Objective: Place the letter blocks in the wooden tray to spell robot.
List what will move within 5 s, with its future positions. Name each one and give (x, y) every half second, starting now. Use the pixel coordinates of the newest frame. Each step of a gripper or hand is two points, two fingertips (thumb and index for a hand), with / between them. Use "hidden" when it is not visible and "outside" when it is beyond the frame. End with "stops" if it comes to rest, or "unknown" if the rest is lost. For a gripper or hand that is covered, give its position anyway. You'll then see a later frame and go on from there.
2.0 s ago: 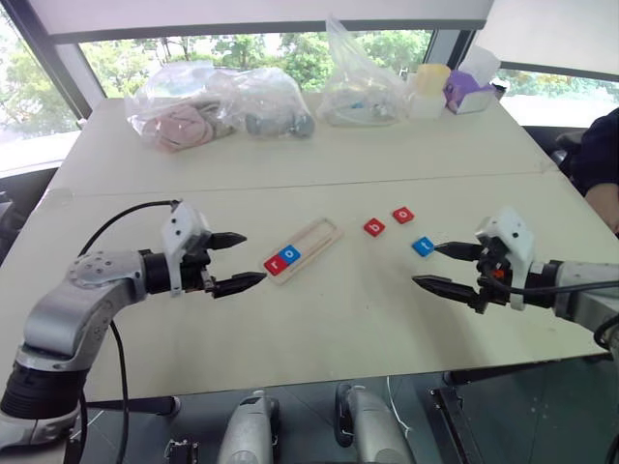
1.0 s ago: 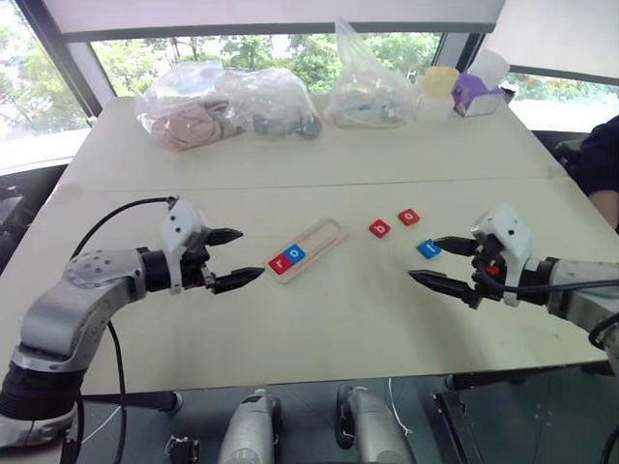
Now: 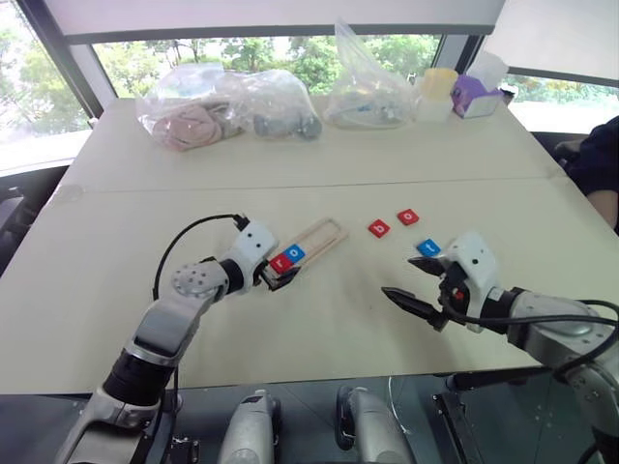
wooden tray: (304, 250) (304, 250) (304, 250) (309, 269) (319, 294) (320, 302) (320, 307) stops
red letter r block: (279, 264) (279, 264) (279, 264) (278, 279) (281, 298) (282, 303) (282, 307) stops
blue letter o block: (292, 254) (292, 254) (292, 254) (294, 271) (300, 294) (302, 300) (302, 305) stops
red letter b block: (377, 228) (377, 228) (377, 228) (377, 228) (377, 228) (377, 228) (377, 228) (377, 228) (376, 228) (378, 233) (408, 257)
left gripper: (275, 246)/(301, 268) (272, 250)/(302, 276) (270, 254)/(299, 274) (275, 268)/(296, 292) (289, 284)/(296, 318) (290, 285)/(295, 326) (288, 284)/(293, 330) (276, 273)/(284, 320) (260, 247)/(274, 292) stops
right gripper: (407, 260)/(381, 288) (408, 260)/(382, 287) (406, 259)/(380, 288) (407, 257)/(380, 285) (406, 255)/(379, 284) (404, 255)/(377, 285) (401, 250)/(374, 279) (394, 232)/(368, 252) (380, 223)/(360, 234) (380, 226)/(365, 237) (412, 254)/(399, 263)

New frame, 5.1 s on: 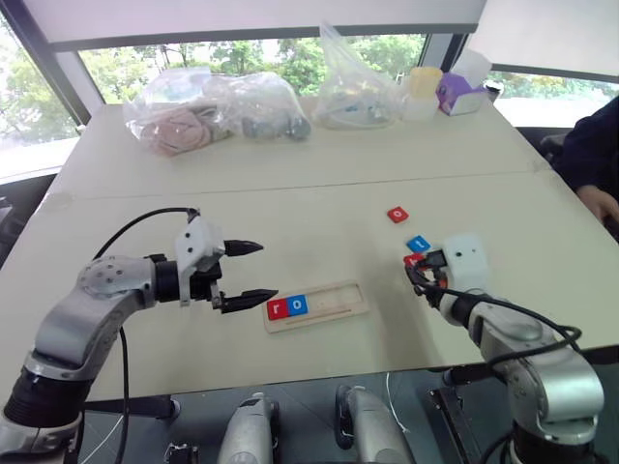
red letter b block: (414, 262) (414, 276) (409, 282) (404, 289) (404, 289) (404, 289) (404, 289) (387, 282) (364, 279) (334, 294) (322, 299)
left gripper: (264, 246)/(279, 291) (263, 244)/(278, 288) (262, 243)/(277, 287) (261, 243)/(277, 286) (266, 237)/(282, 280) (266, 237)/(282, 280) (266, 237)/(283, 280) (267, 235)/(284, 279) (269, 236)/(285, 280) (265, 251)/(279, 297) (248, 271)/(257, 320)
right gripper: (419, 259)/(405, 268) (417, 267)/(400, 283) (412, 268)/(389, 292) (406, 269)/(378, 301) (410, 262)/(407, 304) (405, 269)/(408, 309) (398, 268)/(400, 309) (383, 265)/(386, 297) (363, 267)/(366, 289) (332, 282)/(337, 305) (320, 287)/(325, 309)

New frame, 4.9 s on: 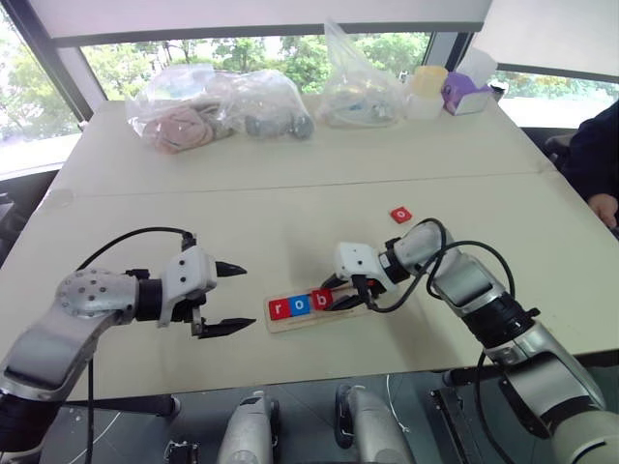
red letter o block: (400, 215) (400, 215) (400, 215) (400, 215) (400, 215) (400, 215) (400, 215) (400, 215) (400, 215) (405, 236) (406, 272)
left gripper: (248, 272)/(257, 320) (248, 271)/(257, 319) (250, 266)/(260, 314) (251, 263)/(261, 311) (252, 261)/(263, 309) (252, 261)/(263, 309) (256, 259)/(267, 308) (260, 258)/(271, 306) (262, 257)/(273, 305) (265, 258)/(275, 305) (269, 258)/(277, 305)
right gripper: (320, 287)/(325, 309) (320, 287)/(325, 309) (319, 280)/(327, 309) (329, 251)/(332, 285) (328, 261)/(332, 296) (320, 265)/(325, 301) (350, 238)/(350, 266) (379, 211)/(376, 231) (393, 201)/(386, 215) (397, 222)/(388, 235) (400, 252)/(385, 267)

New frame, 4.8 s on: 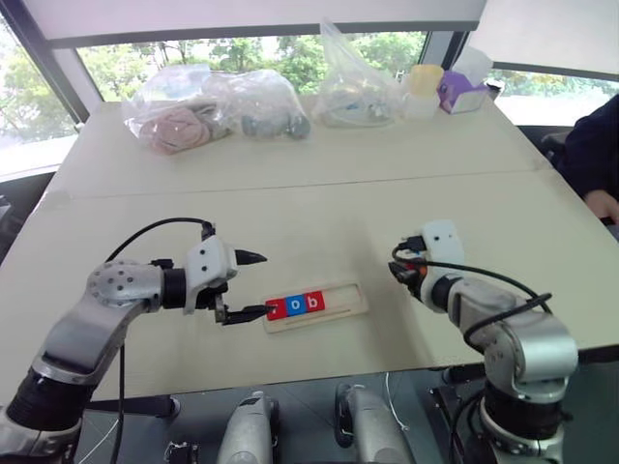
red letter o block: (407, 266) (405, 281) (402, 288) (402, 288) (400, 287) (385, 278) (353, 286) (337, 296) stops
right gripper: (399, 250)/(389, 264) (402, 255)/(379, 273) (417, 280)/(408, 324) (406, 269)/(405, 312) (398, 268)/(401, 301) (384, 268)/(386, 290) (352, 275)/(355, 298) (336, 285)/(339, 308) (332, 279)/(336, 309) (329, 266)/(335, 309) (344, 254)/(345, 295)
person's hand: (617, 210)/(615, 223) (613, 206)/(608, 219) (608, 202)/(601, 216) (610, 203)/(602, 216) (610, 204)/(602, 217) (612, 207)/(606, 222) (614, 209)/(610, 225) (613, 207)/(607, 222) (612, 206)/(604, 220) (611, 205)/(603, 217) (610, 204)/(600, 217)

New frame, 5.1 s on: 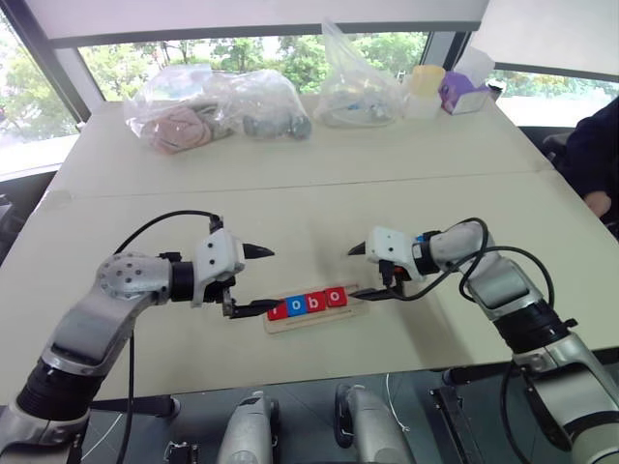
blue letter t block: (421, 246) hidden hidden hidden (417, 252) (406, 284) (405, 292) (405, 293) (397, 290) (377, 281) (363, 287)
right gripper: (347, 254)/(347, 295) (341, 254)/(342, 296) (374, 248)/(368, 277) (406, 241)/(394, 259) (421, 243)/(406, 253) (408, 274)/(397, 286) (410, 276)/(398, 303) (409, 273)/(403, 307) (395, 275)/(397, 307) (375, 269)/(377, 294) (359, 276)/(363, 299)
person's hand: (609, 204)/(600, 217) (611, 205)/(603, 218) (610, 205)/(601, 217) (608, 204)/(600, 217) (607, 204)/(598, 217) (610, 205)/(600, 217) (610, 205)/(602, 218) (614, 209)/(610, 224) (616, 210)/(612, 225) (612, 206)/(604, 218) (614, 207)/(608, 222)

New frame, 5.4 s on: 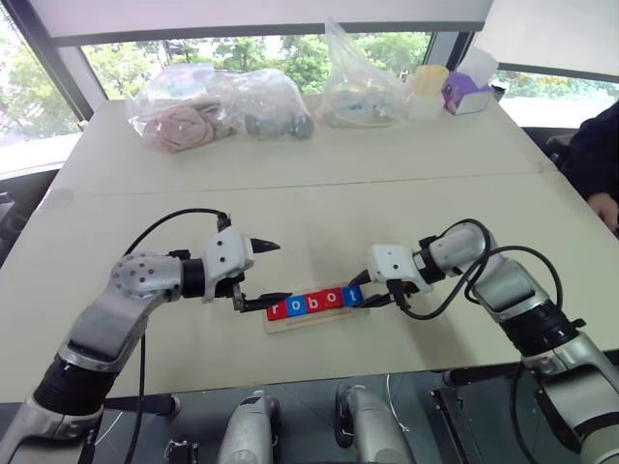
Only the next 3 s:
right gripper: (348, 284)/(353, 306) (350, 282)/(354, 304) (348, 283)/(352, 304) (347, 283)/(352, 307) (345, 260)/(351, 295) (346, 243)/(350, 283) (348, 242)/(349, 281)
person's hand: (616, 210)/(613, 227) (614, 207)/(607, 220) stops

